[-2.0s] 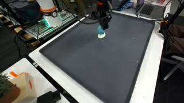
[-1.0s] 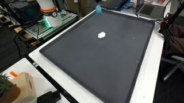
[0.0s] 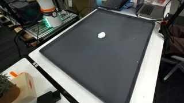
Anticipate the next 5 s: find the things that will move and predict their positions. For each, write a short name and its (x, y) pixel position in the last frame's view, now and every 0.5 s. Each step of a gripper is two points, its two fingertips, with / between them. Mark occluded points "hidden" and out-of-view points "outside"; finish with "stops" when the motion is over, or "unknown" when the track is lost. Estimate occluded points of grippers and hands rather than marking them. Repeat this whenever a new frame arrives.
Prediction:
gripper: outside outside outside (96, 20)/(102, 14) (96, 24)/(101, 18) (98, 30)/(101, 24) (102, 26)/(102, 22) (99, 31)/(101, 25) (98, 32)/(99, 26) (96, 33)/(94, 27) (95, 31)/(92, 26)

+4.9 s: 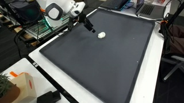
gripper: (95, 32)/(93, 27) (96, 31)/(93, 26) (97, 30)/(94, 25) (98, 29)/(97, 23) (98, 26)/(99, 20) (99, 25)/(101, 18) (98, 27)/(102, 22) (98, 27)/(103, 22) (98, 28)/(104, 23) (99, 24)/(107, 18) (97, 18)/(107, 12)

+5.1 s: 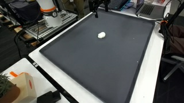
gripper: (97, 18)/(106, 12) (99, 17)/(108, 12) (102, 21)/(110, 16) (103, 23)/(111, 19) (105, 23)/(113, 19) (106, 23)/(113, 19) (106, 25)/(113, 20) (106, 29)/(113, 24) (106, 32)/(112, 27) (105, 32)/(112, 28) (103, 31)/(110, 28)

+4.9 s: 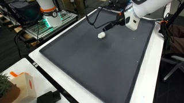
gripper: (103, 31)/(110, 27) (103, 33)/(109, 29) (105, 34)/(111, 30) (107, 35)/(113, 31) (106, 38)/(112, 33) (105, 37)/(111, 32) (105, 35)/(111, 31) (107, 35)/(115, 30) (104, 33)/(112, 29) (100, 31)/(108, 27) (97, 21)/(105, 16)

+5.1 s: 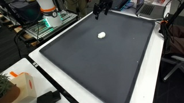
teal spatula: hidden hidden hidden hidden hidden (89, 8) hidden hidden hidden hidden (95, 0)
gripper: (97, 19)/(105, 15) (97, 19)/(105, 15) (93, 16)/(100, 11) (85, 11)/(91, 7) (85, 11)/(90, 6) outside outside outside stops

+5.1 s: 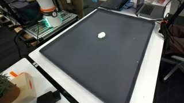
teal spatula: (95, 0) (96, 1) (103, 3) (107, 9) (106, 17) (104, 22) (104, 26) (104, 28) (104, 30) (103, 31) (101, 31)
gripper: outside outside outside (107, 2)/outside (107, 11)/(110, 8) (106, 14)/(109, 11) (106, 20)/(108, 17) (106, 22)/(109, 19) (108, 26)/(111, 22) (106, 27)/(109, 23) (102, 27)/(106, 23)

